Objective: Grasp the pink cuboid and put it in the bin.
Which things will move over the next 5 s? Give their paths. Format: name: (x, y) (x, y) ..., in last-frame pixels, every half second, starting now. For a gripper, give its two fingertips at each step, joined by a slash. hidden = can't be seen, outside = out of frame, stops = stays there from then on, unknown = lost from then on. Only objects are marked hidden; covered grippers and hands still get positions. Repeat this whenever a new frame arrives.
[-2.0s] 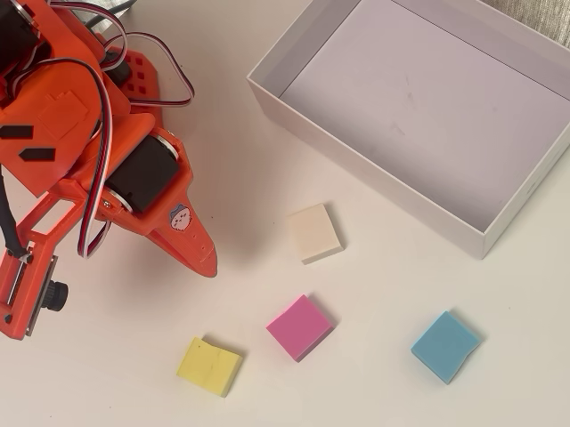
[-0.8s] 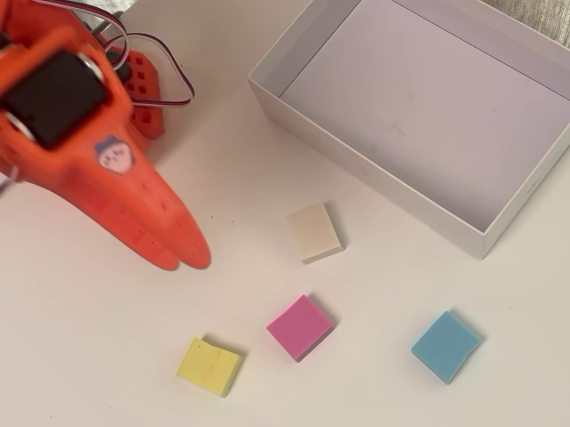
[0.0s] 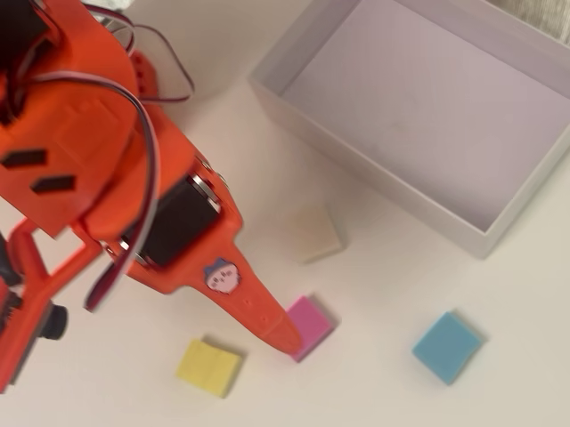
pink cuboid: (300, 328) (300, 328) (300, 328) (300, 328) (300, 329) (295, 325) (301, 348) (373, 120) (438, 51) (484, 127) (485, 126)
orange gripper: (299, 351)/(291, 348) (308, 359)/(300, 359) (320, 373)/(293, 337) (331, 377)/(284, 317) (328, 360)/(285, 317) (312, 348)/(284, 316) (319, 369)/(290, 339) (382, 124)/(365, 122) (408, 0)/(402, 33) (407, 1)/(403, 75) (419, 76)/(379, 174)

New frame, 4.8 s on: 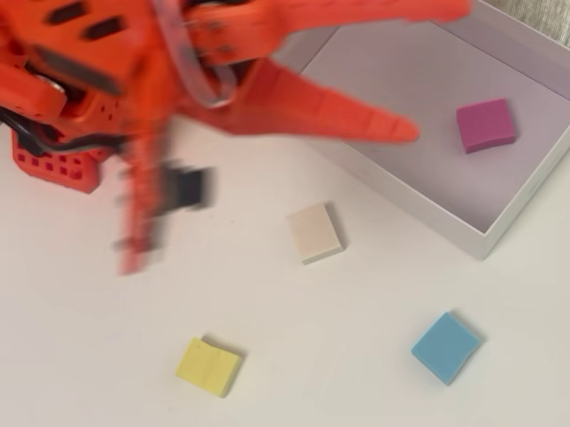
orange gripper: (468, 7)/(418, 133) (346, 180)/(320, 234) (241, 309)/(235, 306) (213, 275)/(208, 272) stops

